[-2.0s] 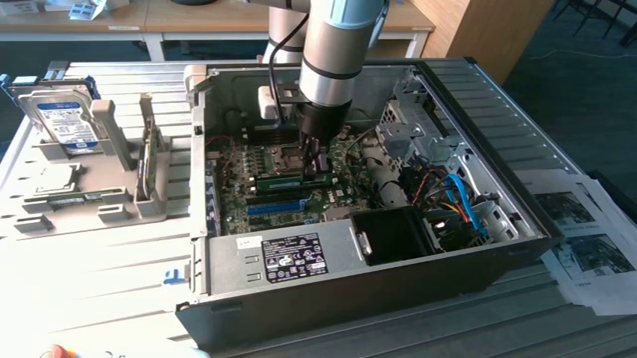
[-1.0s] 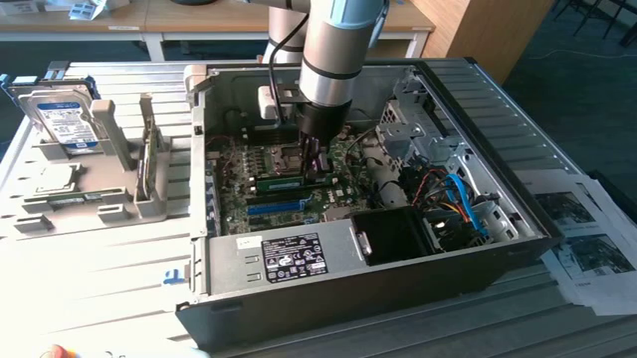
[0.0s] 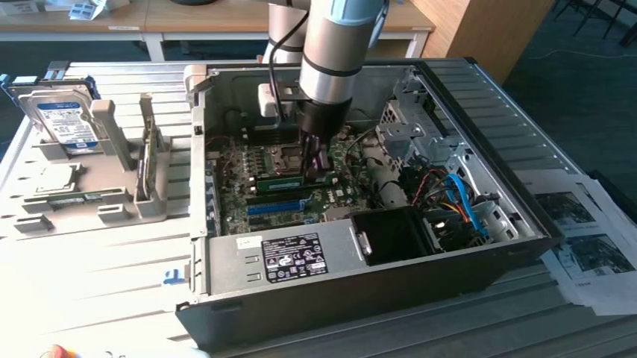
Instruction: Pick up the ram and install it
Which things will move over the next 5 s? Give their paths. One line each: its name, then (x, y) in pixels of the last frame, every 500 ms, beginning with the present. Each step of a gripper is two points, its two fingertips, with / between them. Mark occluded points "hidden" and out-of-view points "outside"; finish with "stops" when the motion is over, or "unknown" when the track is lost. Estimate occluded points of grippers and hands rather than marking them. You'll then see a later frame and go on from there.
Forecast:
black robot gripper: (311, 182)/(309, 172) (311, 179)/(309, 170) (311, 177)/(309, 167) (312, 173)/(310, 163) (313, 169)/(311, 159) (313, 166)/(311, 156) (313, 163)/(311, 153) (314, 159)/(311, 149) (314, 155)/(311, 145) (315, 152)/(312, 142) (315, 148)/(312, 138)

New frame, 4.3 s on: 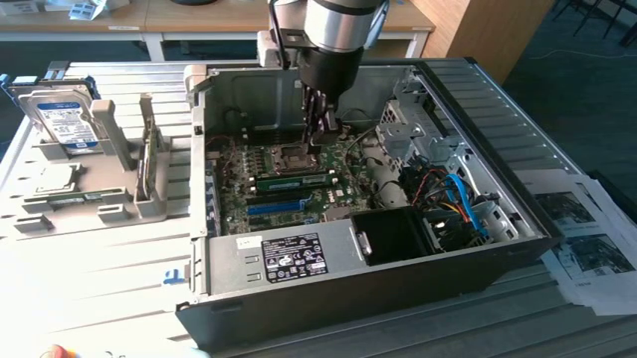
black robot gripper: (315, 153)/(312, 143) (315, 150)/(312, 140) (315, 146)/(312, 136) (316, 143)/(313, 133) (316, 140)/(313, 130) (317, 137)/(314, 127) (317, 135)/(314, 125) (317, 132)/(315, 122) (317, 128)/(315, 118) stops

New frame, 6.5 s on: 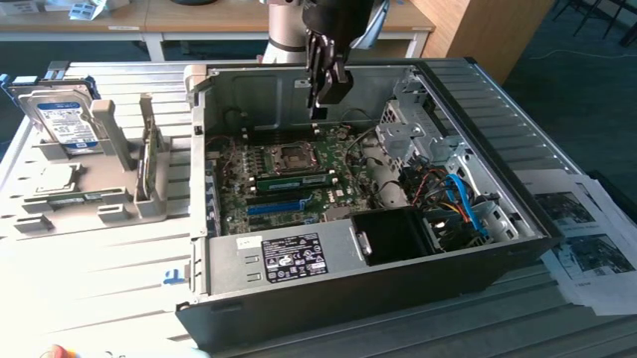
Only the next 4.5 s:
black robot gripper: (318, 118)/(317, 108) (318, 121)/(316, 111) (318, 123)/(316, 113) (317, 126)/(316, 116) (317, 127)/(316, 118) stops

